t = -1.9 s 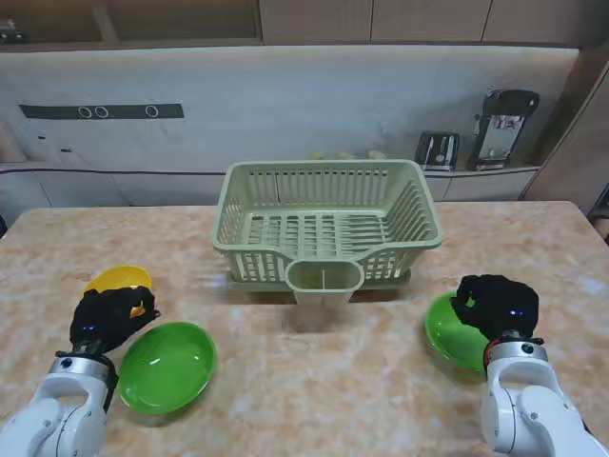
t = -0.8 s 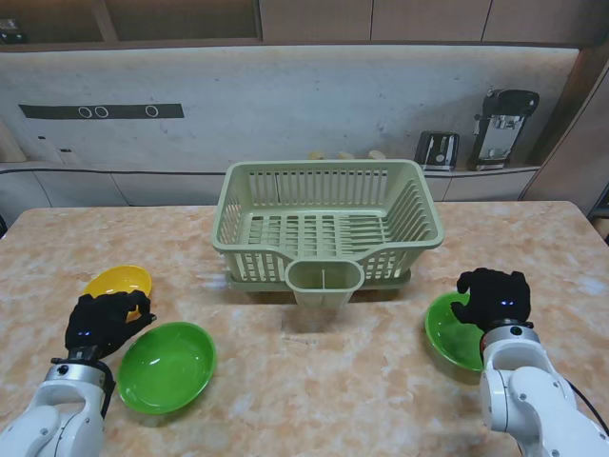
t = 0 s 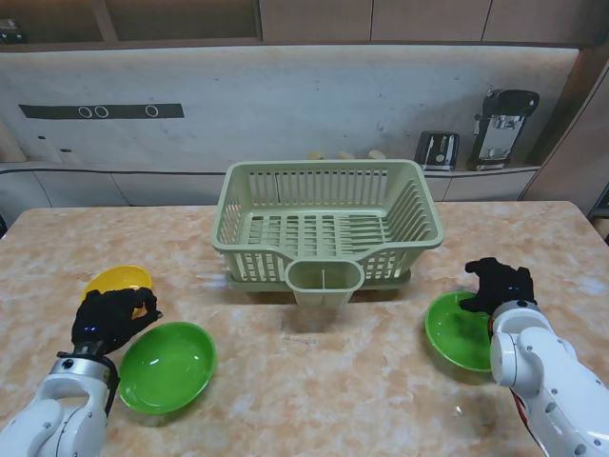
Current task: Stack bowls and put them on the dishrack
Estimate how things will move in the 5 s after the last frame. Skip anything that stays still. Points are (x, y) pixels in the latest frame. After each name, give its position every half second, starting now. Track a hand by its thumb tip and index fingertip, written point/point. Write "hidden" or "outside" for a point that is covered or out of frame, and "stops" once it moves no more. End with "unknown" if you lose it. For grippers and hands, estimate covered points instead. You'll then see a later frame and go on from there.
green bowl: (468, 330) (468, 330) (467, 327) (467, 333) (466, 346) (453, 352) (426, 360) (386, 376) (350, 387) (326, 393) (313, 403)
right hand: (461, 304)/(468, 269) (457, 305)/(466, 279) (465, 305)/(465, 282) (471, 309)/(466, 288) (476, 315)/(469, 294) (463, 316)/(456, 297) (434, 322)/(429, 303) (393, 334)/(387, 315) (355, 343)/(349, 325) (330, 349)/(324, 332) (316, 359)/(310, 344)

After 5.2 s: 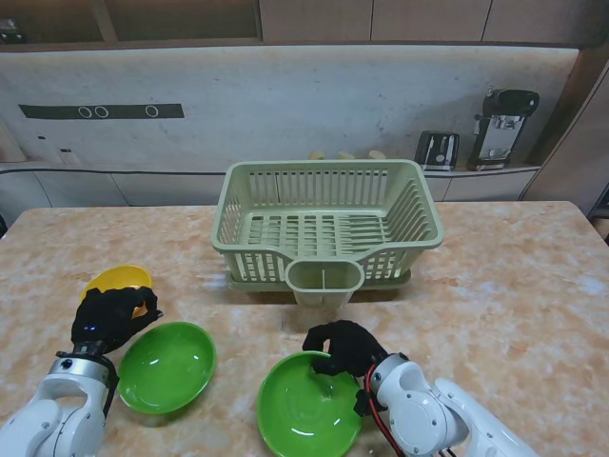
green bowl: (309, 407) (309, 404) (315, 395) stops
green bowl: (167, 368) (167, 368) (167, 368) (167, 368) (167, 368) (167, 368) (167, 368) (167, 368) (167, 368) (160, 377) (153, 382)
left hand: (162, 313)/(154, 308) (162, 313)/(154, 308) (162, 313)/(154, 308) (162, 313)/(154, 308) (162, 314)/(154, 308) (160, 319)/(151, 311) (141, 342)/(129, 327) (135, 362)/(113, 349) (142, 371)/(112, 364) (144, 369)/(126, 354) (143, 358)/(139, 335)
right hand: (312, 364)/(306, 348) (313, 364)/(307, 347) (317, 358)/(313, 341) (316, 354)/(320, 341) (328, 349)/(337, 341) (351, 350)/(362, 344) (368, 352)/(379, 346) (375, 353)/(387, 347) stops

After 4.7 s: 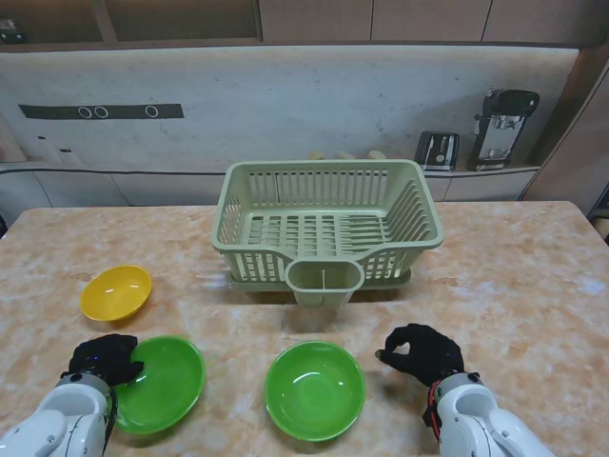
green bowl: (154, 385) (151, 379) (154, 372) (183, 365) (219, 358) (256, 359) (290, 369) (304, 380) (310, 383) stops
left hand: (142, 366)/(134, 344) (145, 352)/(143, 328) (138, 340)/(139, 320) (164, 334)/(163, 315) (197, 330)/(194, 311) (234, 331)/(230, 312) (272, 338)/(268, 318) (289, 346)/(289, 326) (299, 347)/(297, 328) (303, 342)/(300, 326) (302, 337)/(297, 326)
right hand: (376, 353)/(388, 348) (379, 352)/(391, 348) (383, 351)/(394, 347) (389, 350)/(400, 346) (395, 348)/(407, 344) (399, 348)/(411, 344) stops

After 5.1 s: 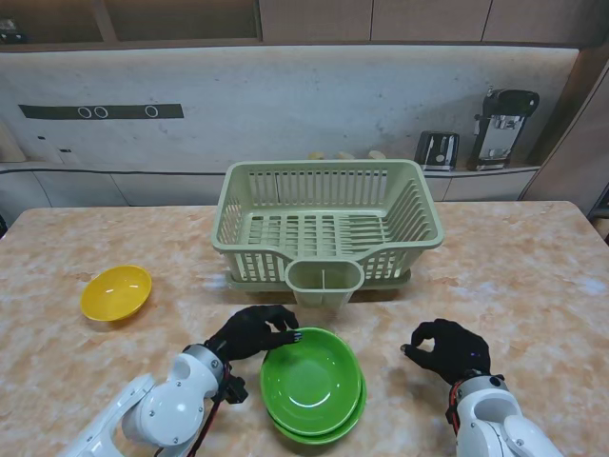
green bowl: (310, 382) (316, 393) stops
left hand: (301, 336)/(296, 327) (285, 328)/(278, 319) (232, 327)/(220, 311) (183, 305)/(170, 290) (153, 289)/(142, 271) (130, 282)/(119, 256) (117, 291)/(97, 265) (107, 297)/(79, 271) (104, 299)/(70, 276) (104, 302)/(70, 280) (97, 311)/(77, 283)

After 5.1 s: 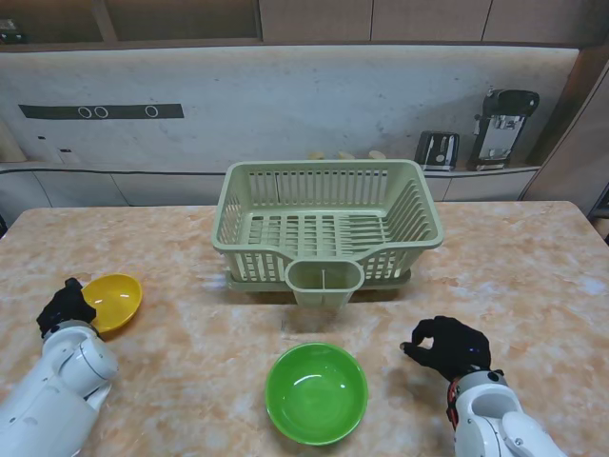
yellow bowl: (107, 304) (114, 306) (124, 302) (137, 307) (169, 321) (226, 342) (269, 362) (292, 367) (303, 372) (308, 378) (309, 378)
left hand: (95, 312)/(78, 284) (101, 301)/(93, 276) (101, 289)/(101, 269) (115, 292)/(117, 269) (150, 303)/(152, 278) (212, 320)/(216, 293) (257, 334)/(264, 307) (280, 338)/(289, 313) (291, 343)/(301, 320) (303, 348)/(308, 329) (310, 348)/(309, 329)

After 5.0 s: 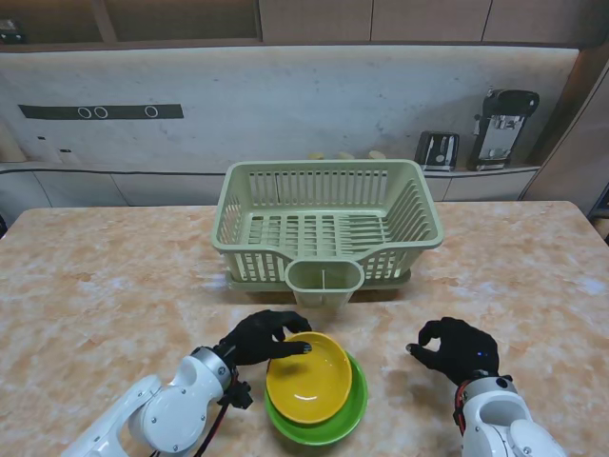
green bowl: (316, 393) (316, 393) (316, 393) (316, 393) (316, 393) (316, 393) (316, 393) (312, 400) (323, 409) (326, 405) (327, 401)
green bowl: (316, 393) (316, 393) (316, 393) (316, 393) (316, 393) (316, 393) (316, 393) (313, 399) (324, 407) (328, 401) (329, 397)
yellow bowl: (309, 378) (312, 387) (315, 391) (315, 391) (315, 391) (315, 391) (315, 391) (317, 395) (328, 404) (331, 396) (332, 393)
left hand: (310, 348)/(309, 329) (304, 341)/(300, 322) (293, 339)/(284, 318) (277, 334)/(265, 312) (248, 324)/(235, 307) (234, 314)/(219, 298) (232, 312)/(217, 297) (232, 310)/(217, 296) stops
right hand: (407, 348)/(422, 344) (407, 348)/(422, 344) (405, 349)/(419, 345) (385, 360)/(400, 353) (355, 371)/(370, 359) (339, 374)/(356, 356) (329, 378)/(348, 351) (336, 387)/(341, 354) (336, 385)/(339, 354) (337, 372)/(340, 345) (337, 365)/(339, 340)

